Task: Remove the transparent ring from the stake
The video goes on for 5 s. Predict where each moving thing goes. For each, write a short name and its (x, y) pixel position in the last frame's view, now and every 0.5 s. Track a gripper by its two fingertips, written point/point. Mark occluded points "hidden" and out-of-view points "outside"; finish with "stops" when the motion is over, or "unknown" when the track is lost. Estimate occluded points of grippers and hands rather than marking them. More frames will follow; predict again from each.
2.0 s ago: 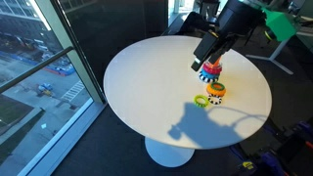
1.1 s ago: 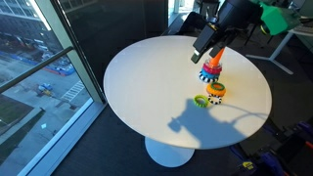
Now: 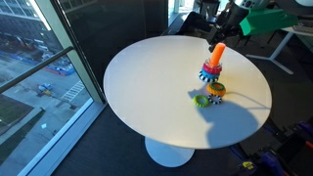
gripper: (232, 47)/(212, 51) (234, 55)/(213, 58) (227, 57)/(207, 59) (226, 56)/(207, 58) (228, 58)/(209, 58) (227, 60)/(208, 60) (224, 62)/(206, 61) (222, 64)/(204, 64) stops

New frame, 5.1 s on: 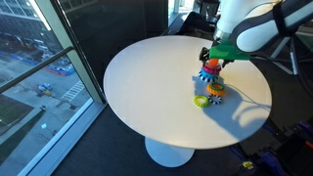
transparent ring: (213, 64) (213, 64) (213, 63) (214, 58) (215, 51) (215, 44) (207, 51) (202, 53) (199, 46) stops
gripper: (222, 66)/(204, 65) (221, 67)/(205, 66) (221, 66)/(205, 65) (221, 62)/(205, 60) (223, 55)/(206, 53) (223, 49)/(205, 46) (222, 41)/(204, 38) (222, 42)/(204, 39) (225, 46)/(205, 43) (240, 46)/(218, 47) (257, 44)/(232, 48)

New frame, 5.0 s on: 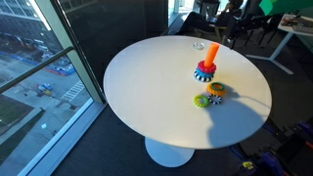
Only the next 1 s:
gripper: (257, 44)/(232, 48) (266, 42)/(240, 49) (266, 41)/(242, 48)

